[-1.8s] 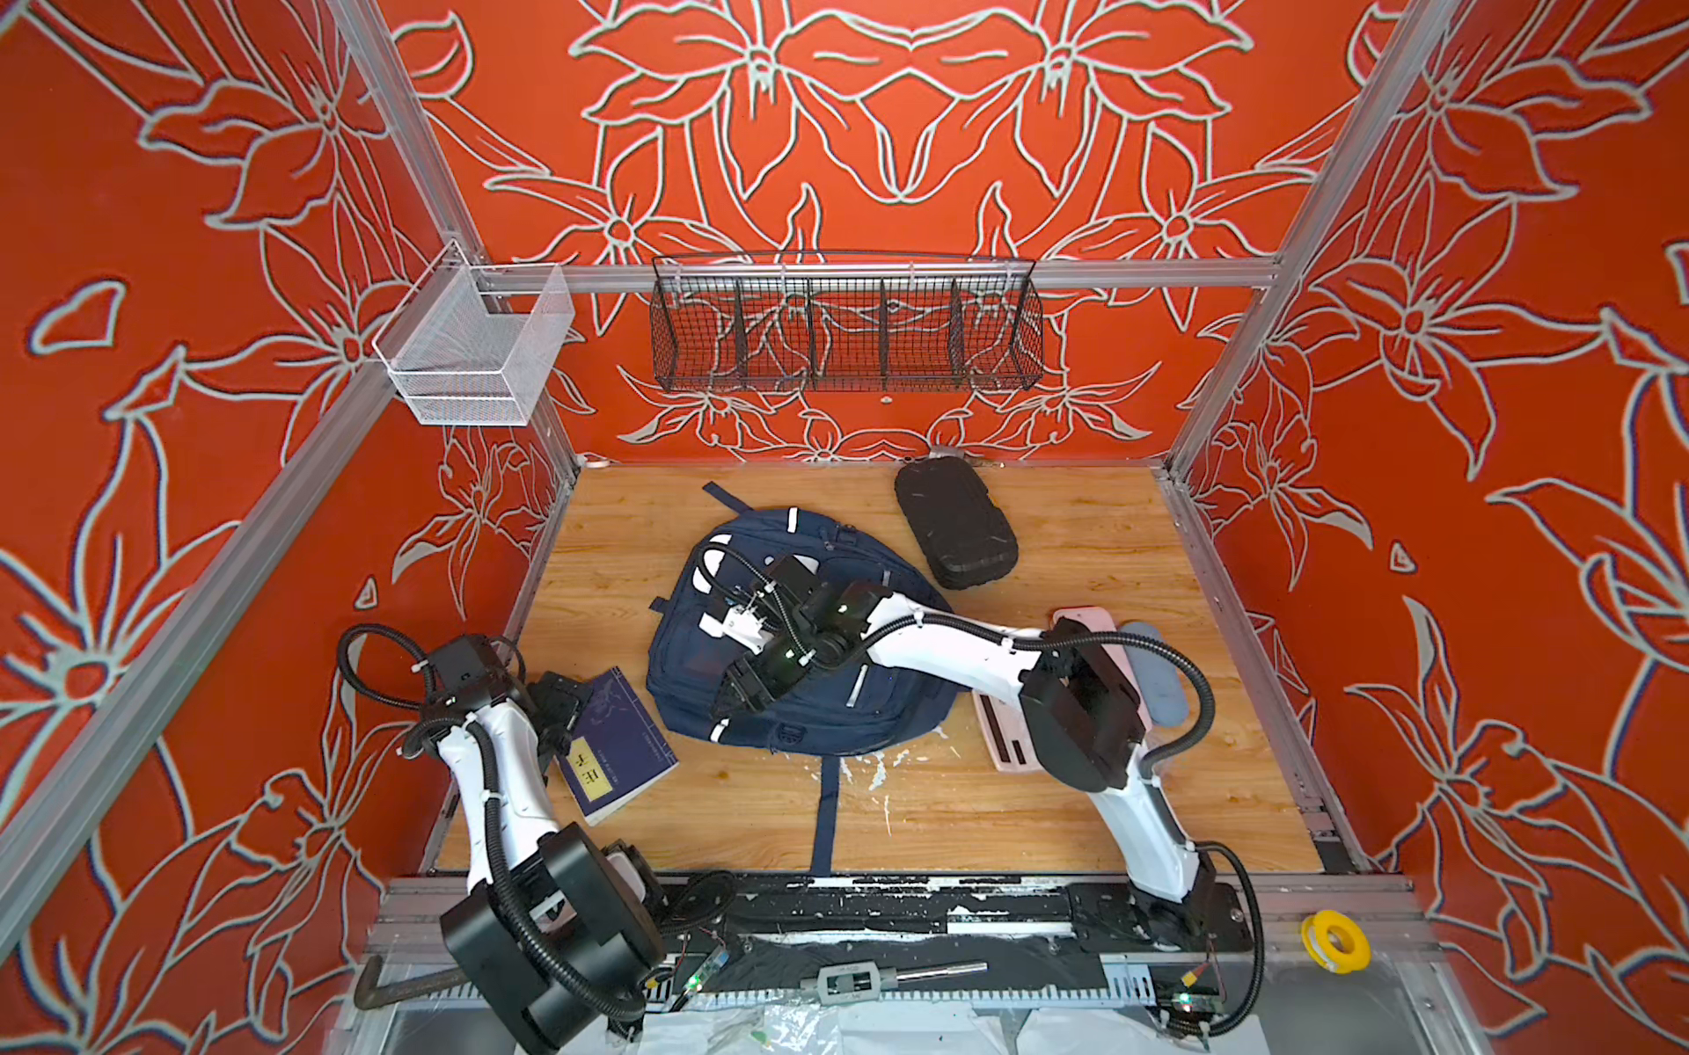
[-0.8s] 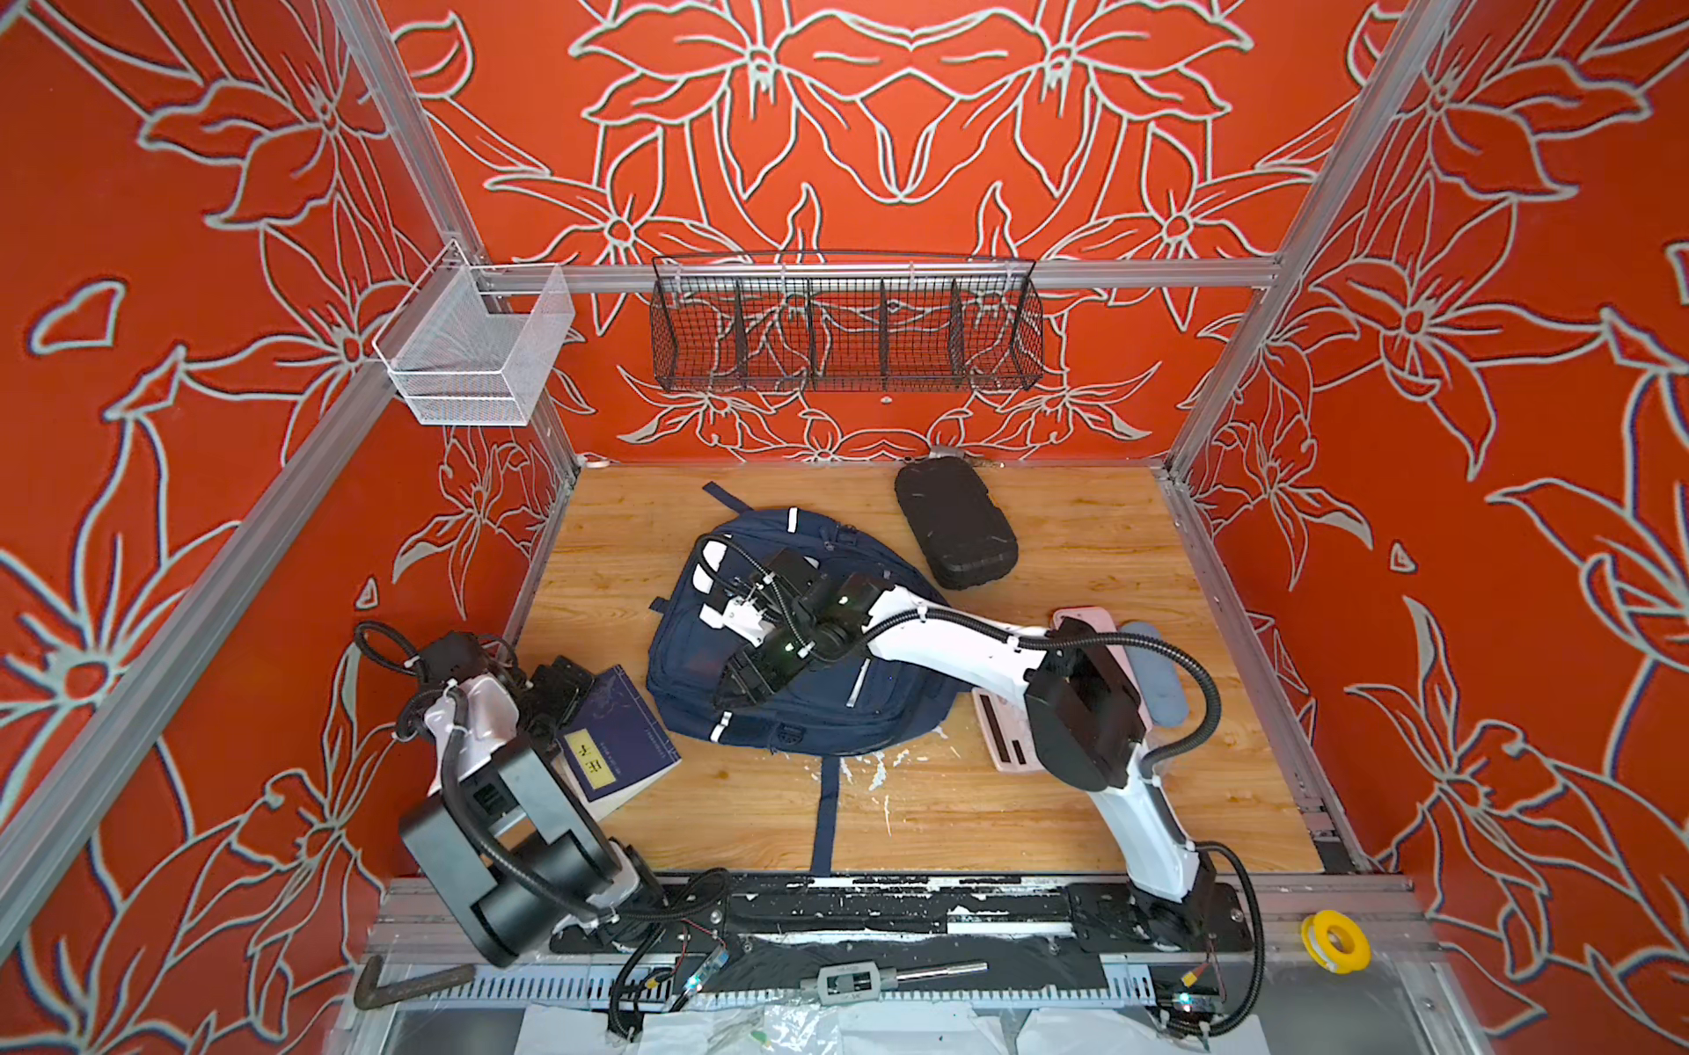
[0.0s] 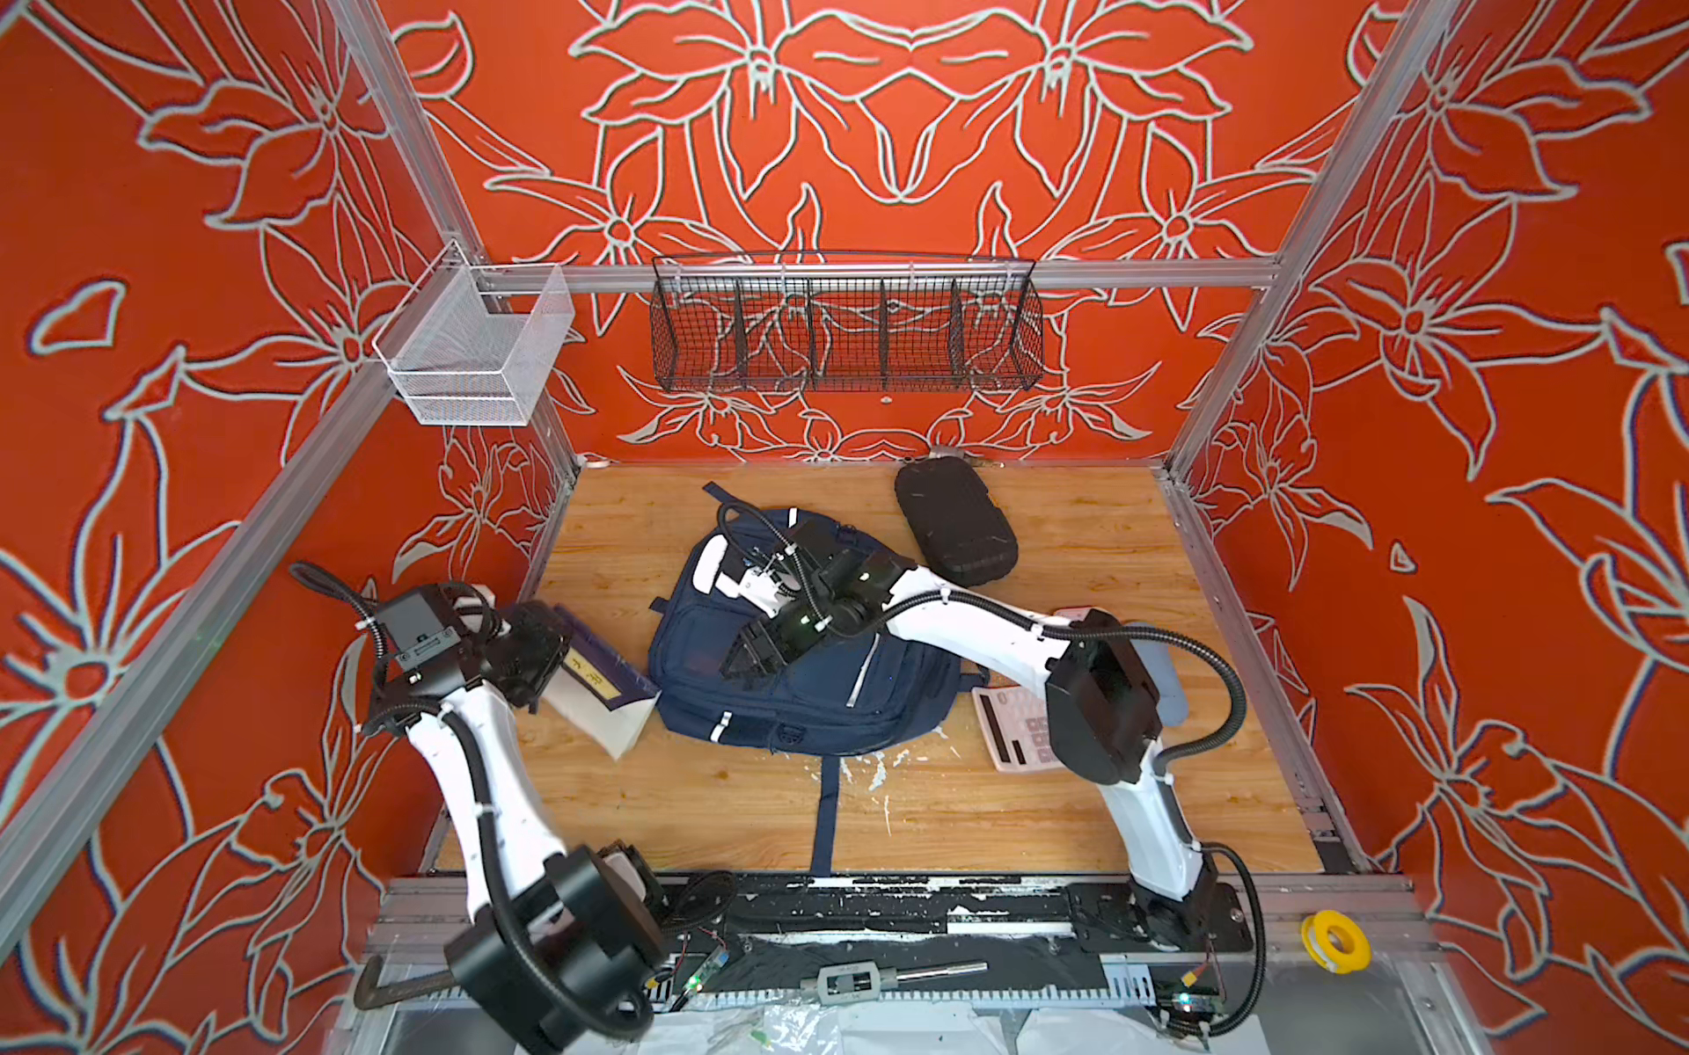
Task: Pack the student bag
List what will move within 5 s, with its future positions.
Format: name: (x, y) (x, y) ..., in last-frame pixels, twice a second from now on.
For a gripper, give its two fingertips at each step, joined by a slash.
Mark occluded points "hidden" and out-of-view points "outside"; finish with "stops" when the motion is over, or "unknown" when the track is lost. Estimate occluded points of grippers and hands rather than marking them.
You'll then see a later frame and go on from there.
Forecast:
dark blue book with yellow label: (594, 683) (678, 593) (777, 582) (833, 580) (857, 582) (857, 582) (863, 570) (893, 545) (916, 551) (944, 551) (985, 538)
left gripper: (570, 636)/(562, 657) (652, 562)/(644, 580) (766, 557)/(758, 571) (821, 550)/(813, 563) (848, 544)/(840, 558) (855, 543)/(845, 556) (853, 529)/(840, 546) (844, 499)/(830, 526) (880, 509)/(867, 530) (909, 510)/(894, 528) (916, 494)/(903, 516)
right gripper: (726, 665)/(752, 683) (768, 593)/(789, 615) (823, 629)/(846, 650) (855, 631)/(875, 650) (886, 603)/(902, 626) (875, 593)/(895, 610) (890, 580)/(907, 595) (931, 554)/(945, 569) (967, 573)/(984, 589) (993, 577)/(1009, 597) (1022, 564)/(1034, 582)

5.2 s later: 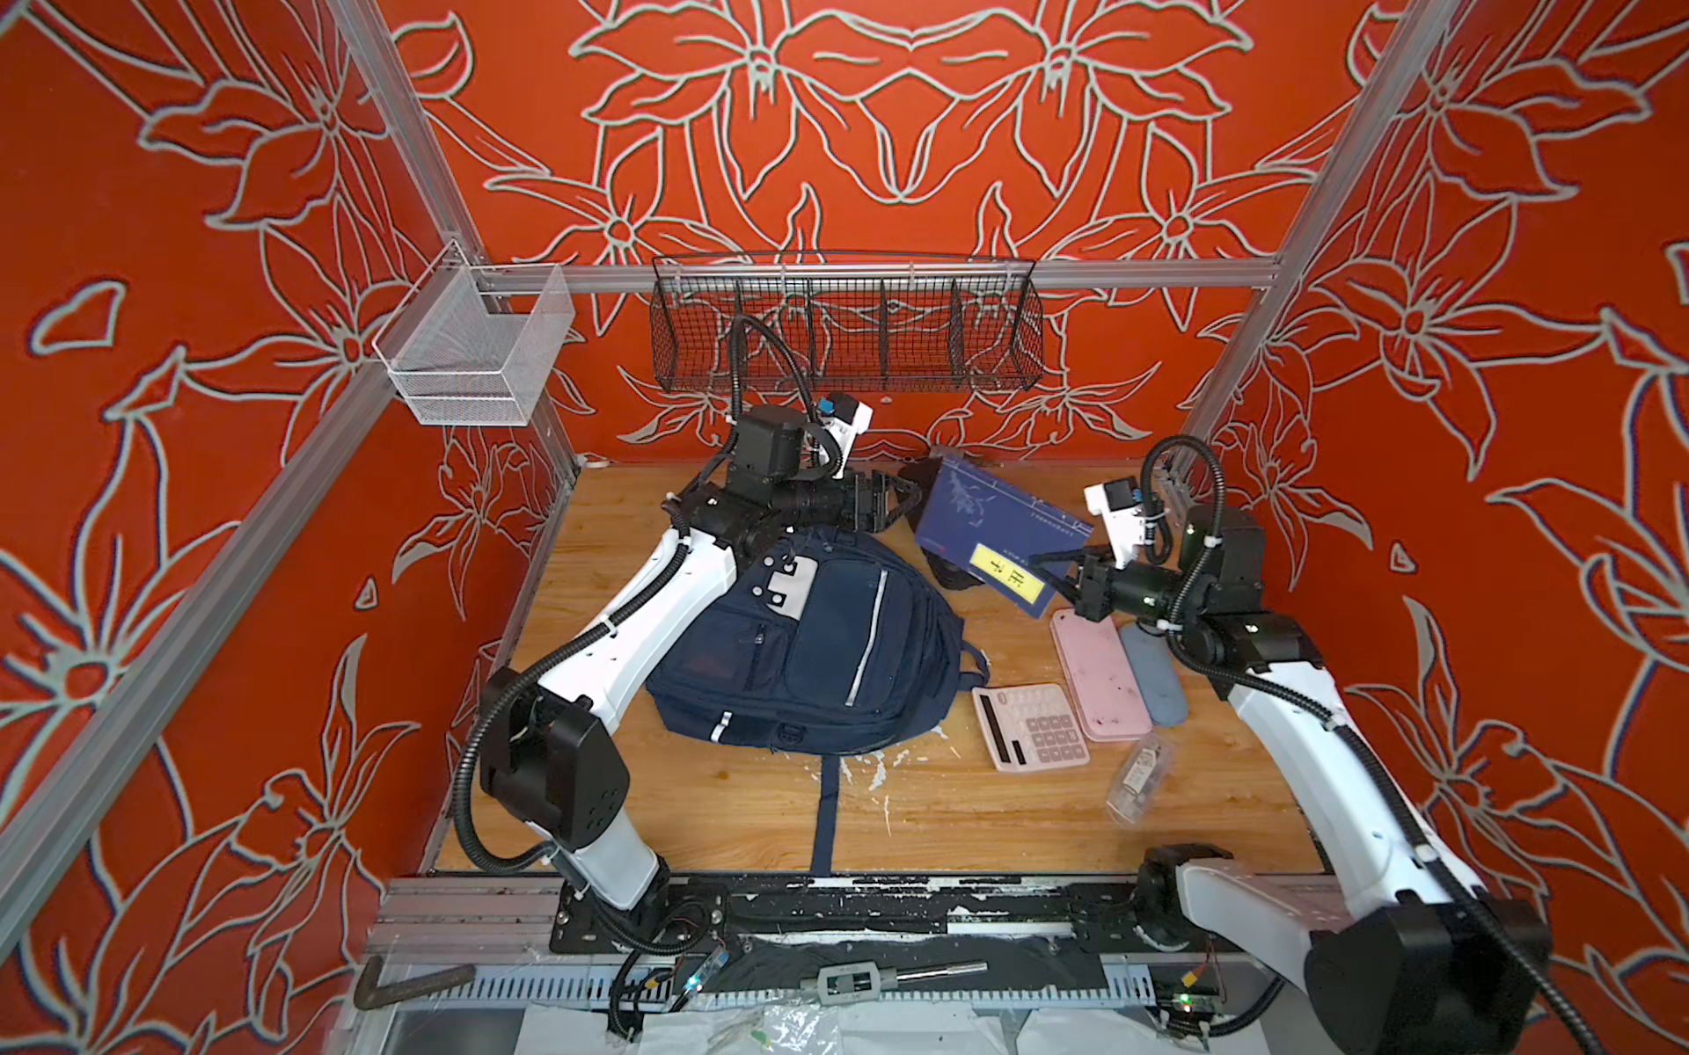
dark blue book with yellow label: (1000, 533) (1061, 545) (1038, 574) (1005, 607) hidden hidden hidden hidden hidden hidden hidden
navy backpack: (802, 636) (802, 636) (806, 625) (812, 610) (828, 614) (824, 618) (811, 621) (806, 620) stops
left gripper: (916, 488)/(905, 512) (943, 639)/(930, 657) (893, 618)/(881, 633) (843, 562)/(833, 575) (853, 564)/(843, 577) (852, 562)/(842, 575) (832, 601)/(819, 617) (802, 685)/(785, 705) (804, 705)/(789, 723) (810, 675)/(795, 691) (816, 656)/(802, 670)
right gripper: (1035, 559)/(1045, 575) (1090, 569)/(1098, 585) (1072, 594)/(1079, 610) (1032, 621)/(1040, 637) (931, 611)/(941, 629) (924, 588)/(937, 608) (952, 585)/(964, 612) (948, 622)/(960, 654) (948, 626)/(961, 657) (936, 631)/(948, 660) (893, 633)/(905, 653)

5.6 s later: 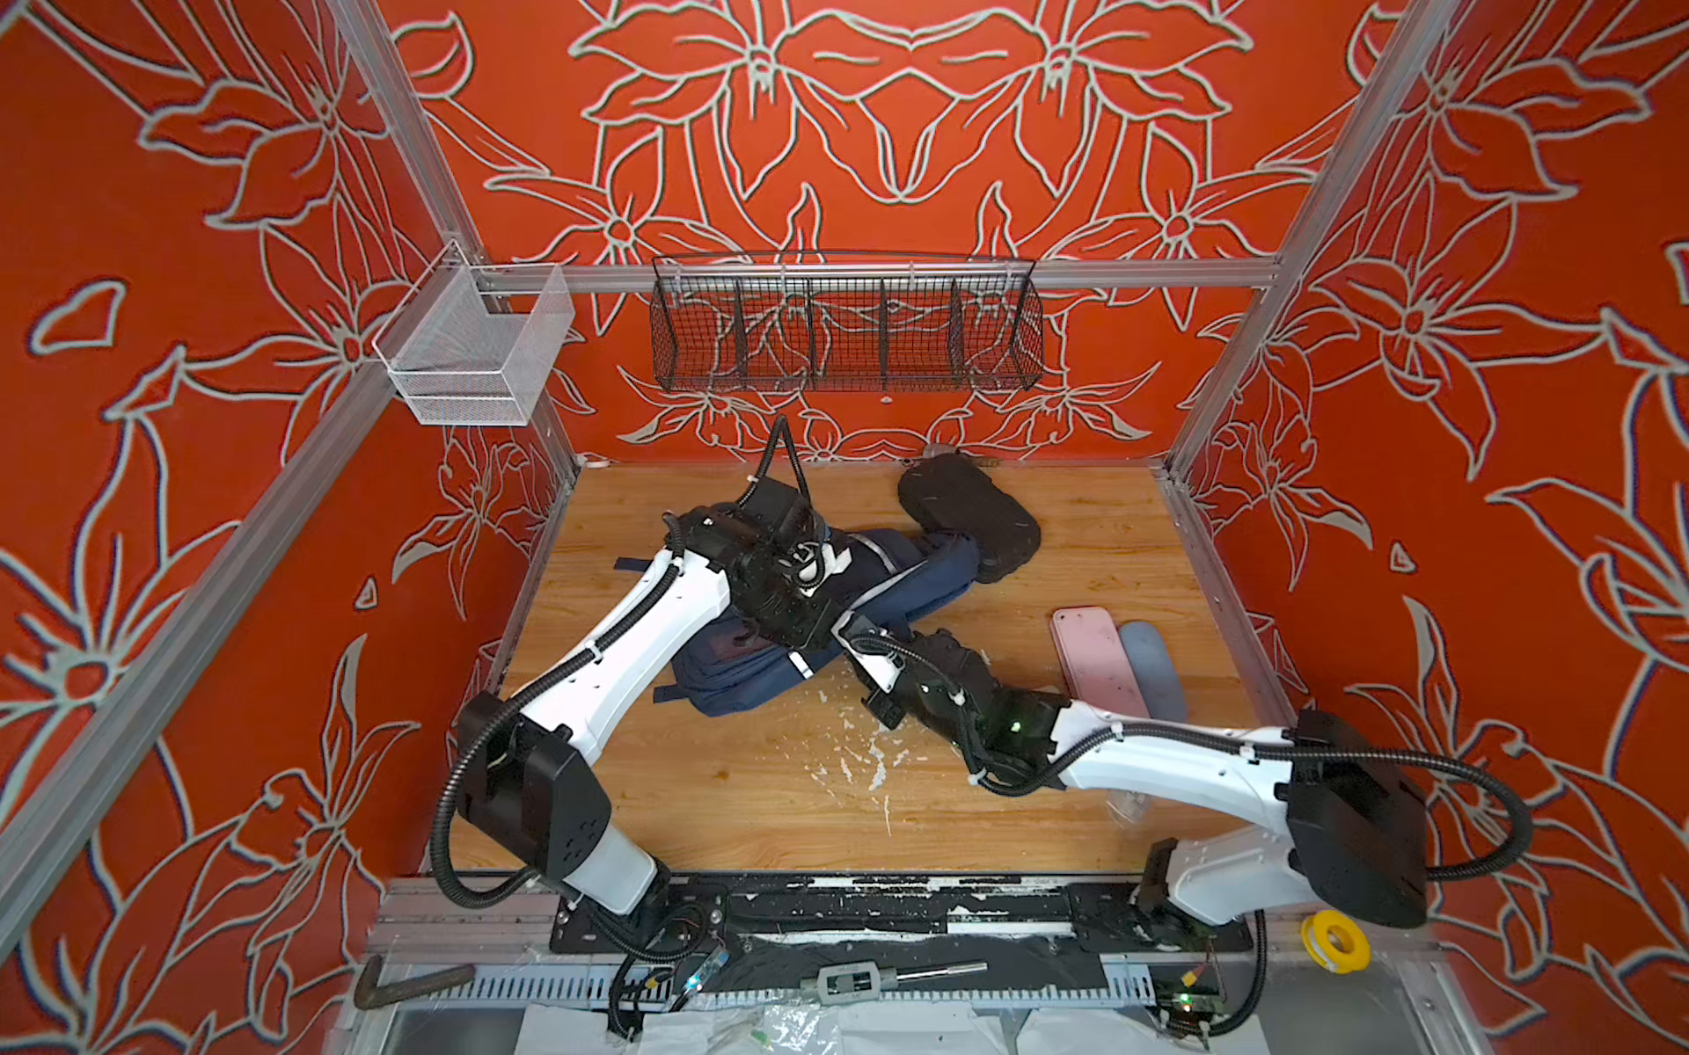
navy backpack: (794, 609) (794, 611) (794, 615) (796, 615) (796, 619) (790, 636) (781, 654) stops
left gripper: (823, 633)/(810, 646) (826, 635)/(812, 648) (830, 637)/(817, 650) (834, 638)/(821, 651) (834, 642)/(821, 655) (825, 658)/(812, 671) (819, 678)/(806, 691) (812, 686)/(799, 700) stops
right gripper: (842, 636)/(852, 646) (848, 633)/(859, 644) (850, 634)/(860, 645) (848, 641)/(859, 652) (858, 647)/(869, 659) (881, 651)/(891, 667) (852, 660)/(860, 676) (846, 670)/(854, 685) (844, 681)/(853, 695) stops

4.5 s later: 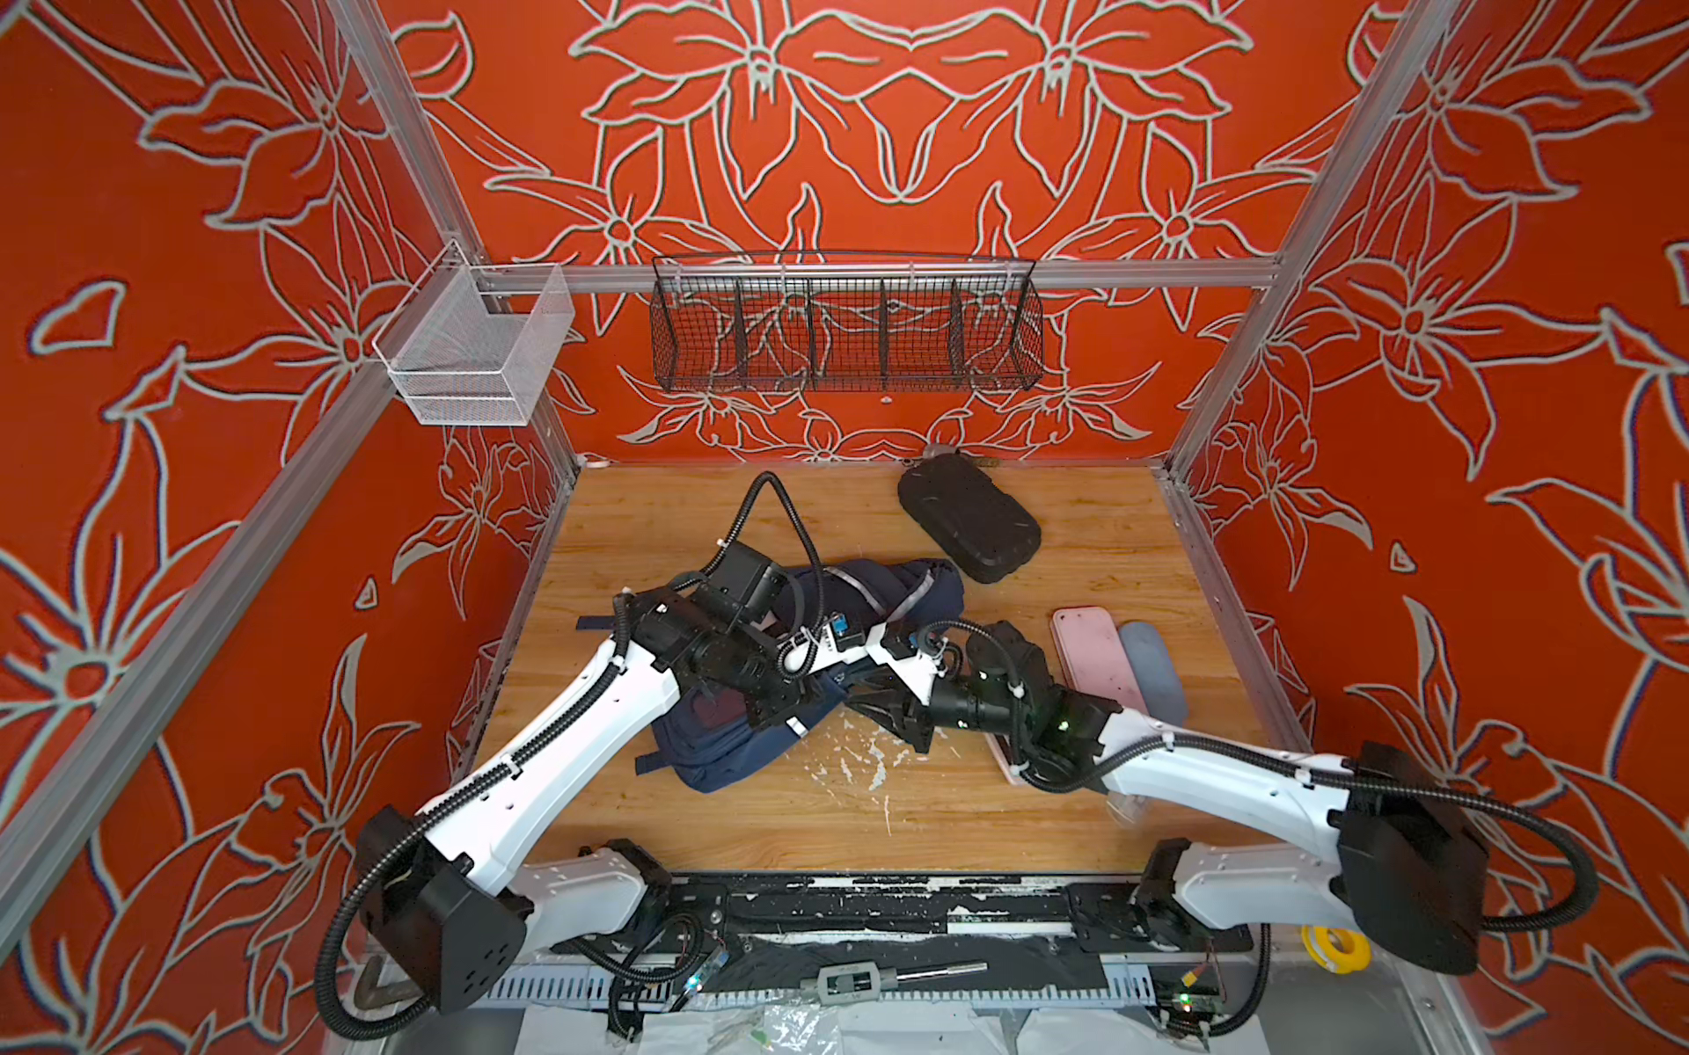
navy backpack: (778, 667) (778, 666) (778, 665) (775, 669) (767, 679) (759, 689) (752, 693) stops
left gripper: (805, 702)/(792, 715) (815, 694)/(801, 708) (824, 687)/(811, 700) (826, 685)/(813, 698) (826, 684)/(813, 697) (826, 683)/(813, 697) (824, 685)/(811, 698) (822, 687)/(809, 700) (824, 681)/(811, 694) stops
right gripper: (842, 691)/(852, 704) (849, 684)/(860, 697) (856, 677)/(867, 690) (858, 672)/(869, 686) (859, 666)/(870, 680) (860, 661)/(871, 674) (853, 663)/(864, 676) (845, 667)/(855, 680) (850, 660)/(860, 674) (877, 638)/(884, 651) (879, 630)/(888, 644)

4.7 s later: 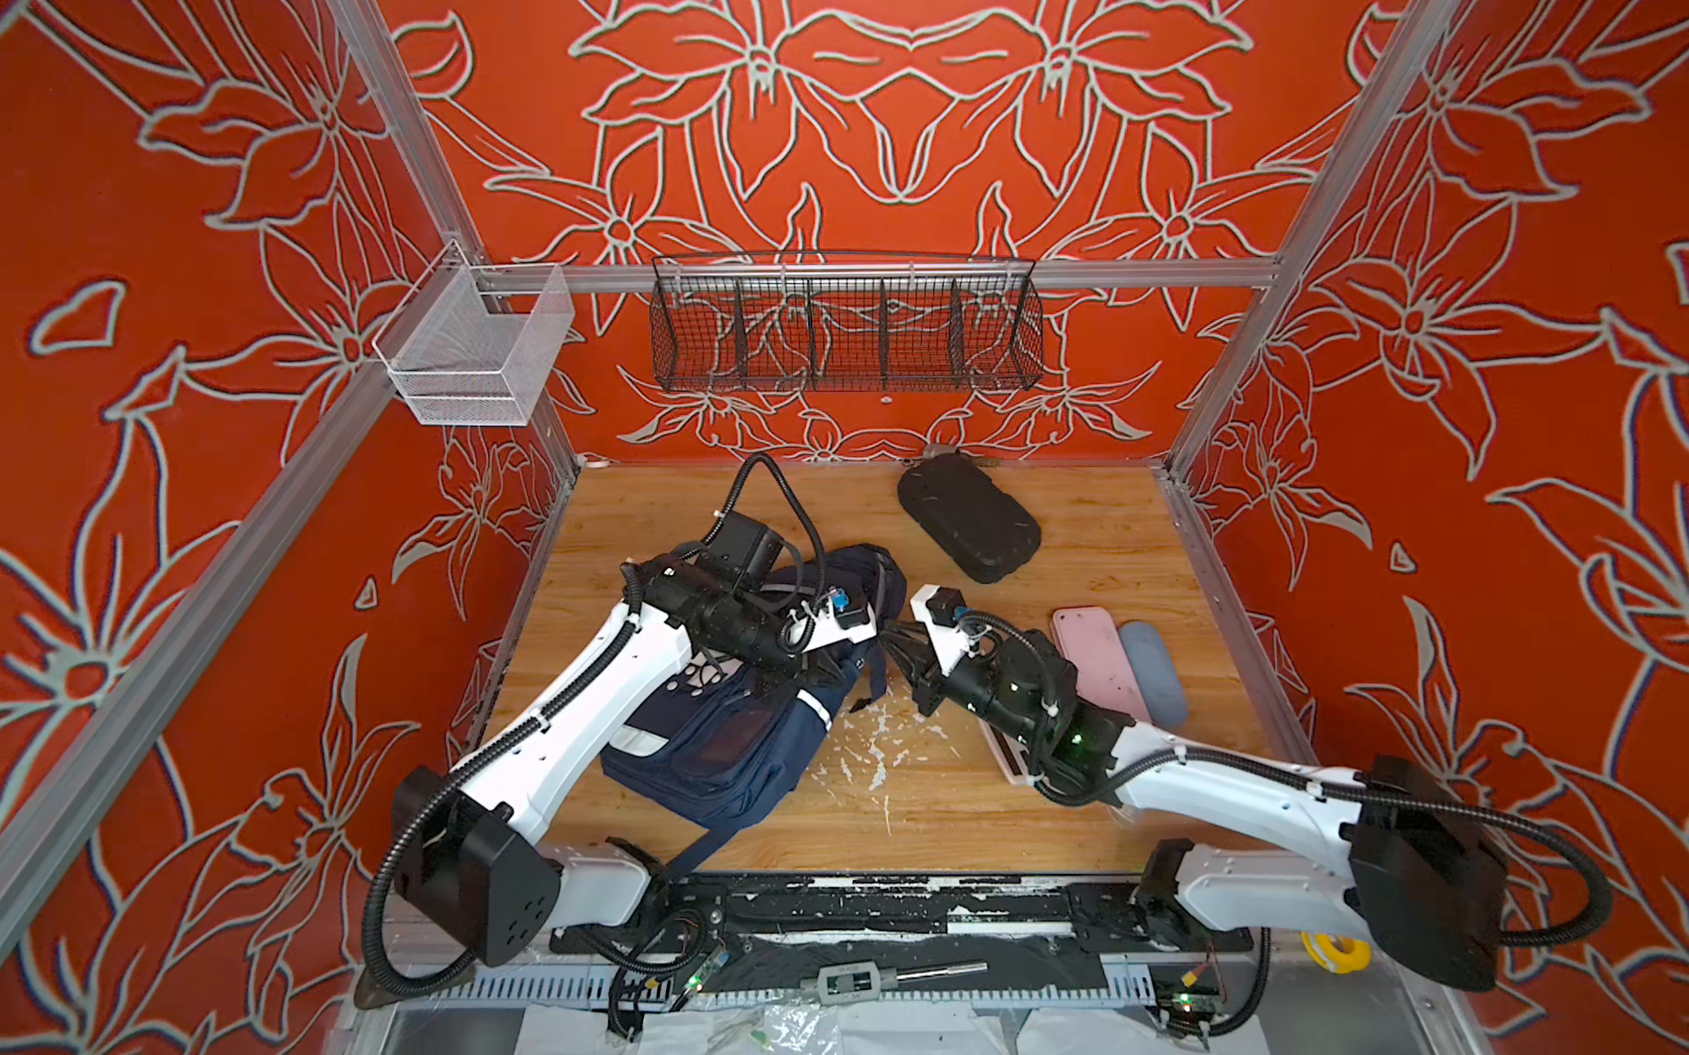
navy backpack: (739, 691) (743, 688) (748, 684) (759, 679) (763, 667) (767, 652) (784, 643) stops
left gripper: (834, 670)/(821, 683) (827, 673)/(814, 686) (821, 677)/(808, 690) (816, 692)/(803, 705) (830, 707)/(817, 720) (792, 678)/(779, 691) (783, 671)/(770, 684) (791, 666)/(778, 679) (798, 673)/(785, 686) stops
right gripper: (879, 633)/(887, 646) (880, 629)/(889, 642) (881, 624)/(891, 637) (881, 613)/(892, 626) (881, 609)/(892, 622) (886, 616)/(896, 629) (912, 610)/(923, 626) (883, 638)/(893, 651) (867, 648)/(877, 661) (869, 659)/(880, 673) (863, 670)/(873, 683)

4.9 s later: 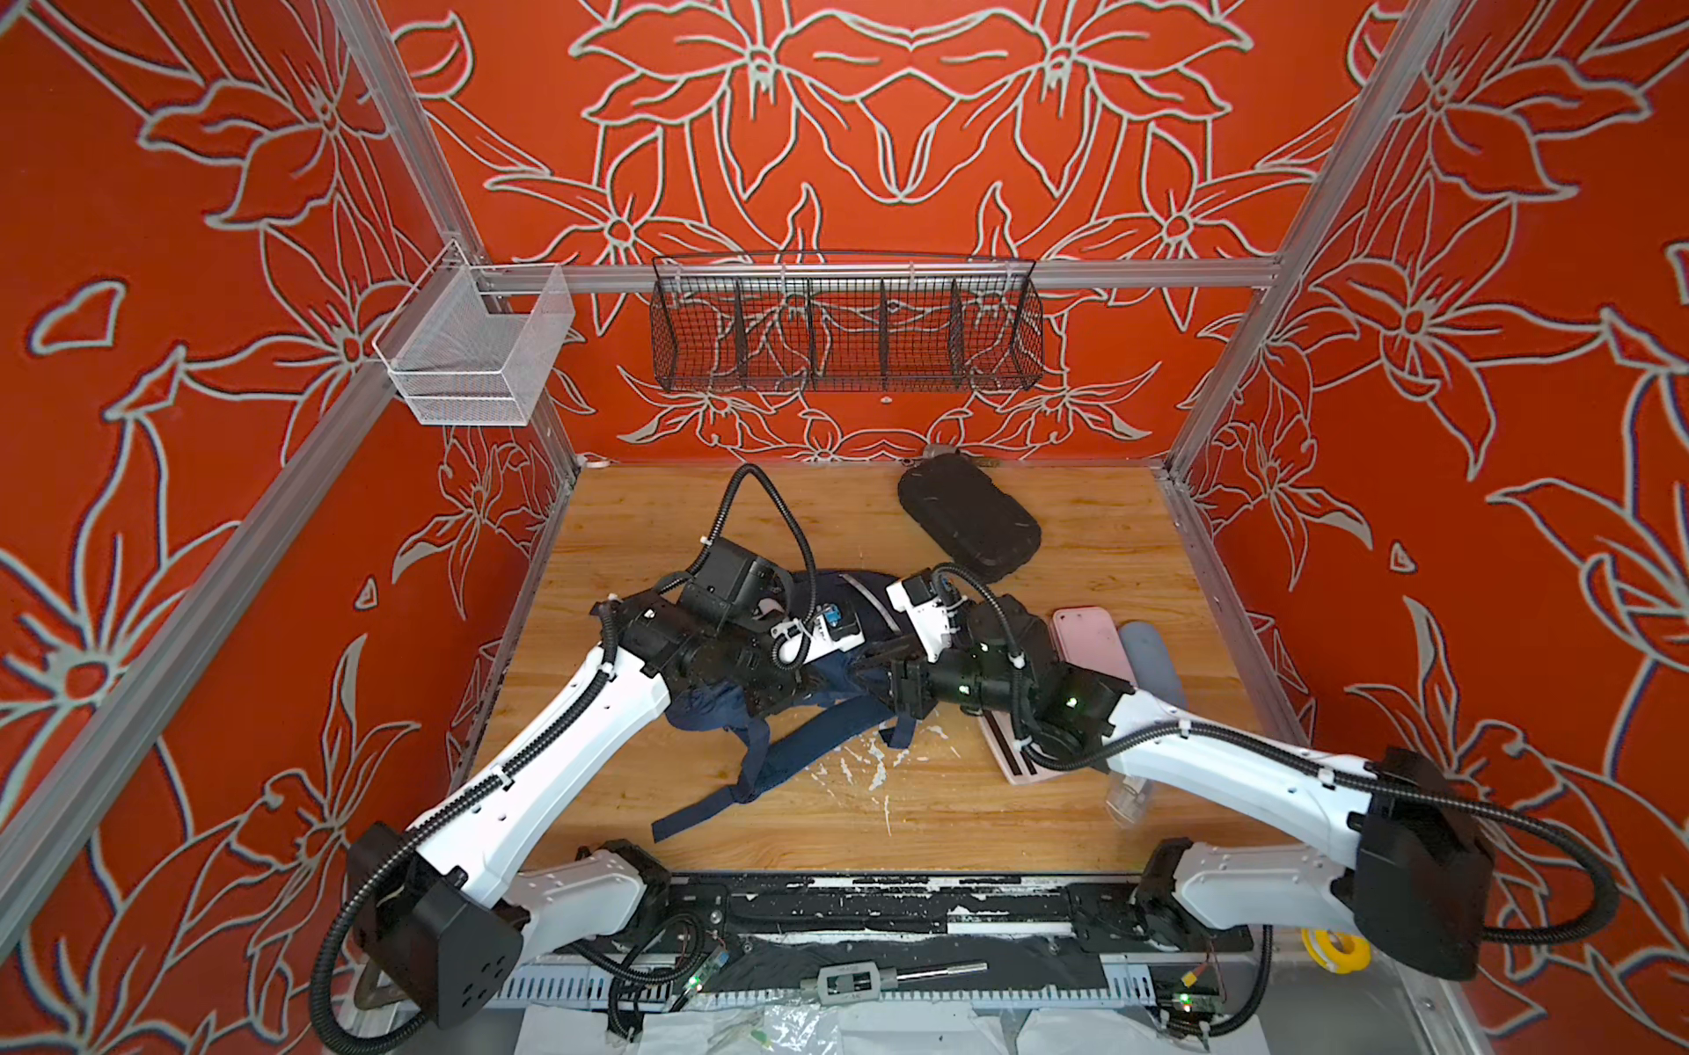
navy backpack: (794, 649) (794, 647) (796, 647) (805, 649) (808, 649) (808, 649) (808, 649) (802, 648) (794, 646) (844, 591) (847, 593)
left gripper: (800, 683)/(786, 696) (800, 682)/(786, 695) (800, 681)/(786, 694) (801, 683)/(787, 696) (805, 680)/(792, 694) (805, 680)/(792, 694) (804, 680)/(790, 694) (796, 686)/(783, 700) (789, 694)/(776, 707) (773, 654)/(757, 670) (842, 680)/(826, 694)
right gripper: (863, 670)/(874, 683) (862, 668)/(872, 682) (862, 670)/(873, 683) (877, 680)/(887, 693) (895, 678)/(905, 691) (877, 678)/(888, 691) (860, 673)/(871, 686) (899, 654)/(909, 668) (950, 638)/(961, 651) (884, 657)/(895, 670) (884, 662)/(895, 675)

